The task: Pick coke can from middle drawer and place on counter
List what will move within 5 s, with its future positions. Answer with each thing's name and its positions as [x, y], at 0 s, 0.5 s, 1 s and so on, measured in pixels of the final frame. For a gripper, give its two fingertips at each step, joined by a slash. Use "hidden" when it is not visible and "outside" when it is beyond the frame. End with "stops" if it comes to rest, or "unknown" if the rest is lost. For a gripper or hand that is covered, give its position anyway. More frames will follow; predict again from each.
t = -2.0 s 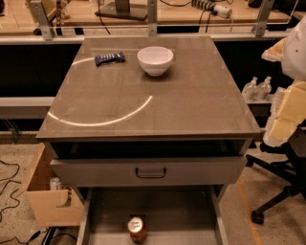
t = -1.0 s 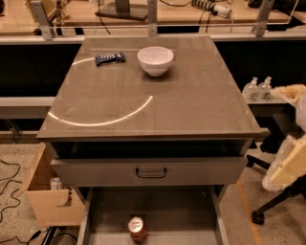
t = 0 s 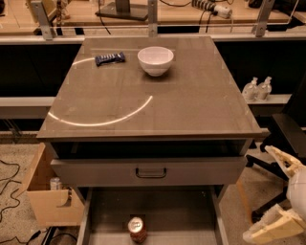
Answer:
robot gripper: [265, 147]/[244, 236] [262, 150]/[240, 236] [249, 165]/[227, 243] [230, 181]/[218, 243] [216, 190]/[209, 243] [202, 194]/[197, 243] [184, 193]/[180, 243] [170, 194]/[167, 243] [156, 196]/[154, 243] [147, 198]/[147, 243] [141, 199]/[142, 243]

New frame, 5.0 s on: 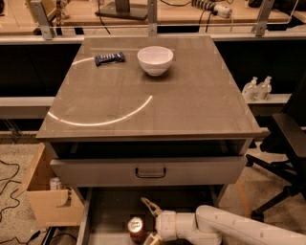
red coke can: [137, 230] [137, 230] [138, 228] [137, 228] [137, 228] [136, 228] [135, 228] [135, 229] [131, 219] [127, 210] [119, 188]
robot gripper: [141, 199]/[142, 243] [132, 209]/[132, 242] [129, 213]/[129, 239] [128, 214]/[129, 238] [128, 214]/[129, 238] [126, 215]/[126, 238] [125, 215]/[125, 240] [123, 213]/[122, 240] [119, 201]/[115, 232] [116, 190]/[108, 223] [107, 165]/[98, 200]

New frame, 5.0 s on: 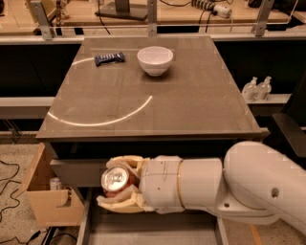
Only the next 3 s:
red coke can: [119, 188] [112, 150] [107, 110] [100, 94] [92, 89] [93, 87] [94, 87]
robot gripper: [107, 165]/[98, 200] [99, 127]/[90, 159] [91, 88]/[85, 114] [87, 75]/[81, 96] [81, 71]/[75, 90] [83, 68]/[75, 86] [84, 68]/[76, 87]

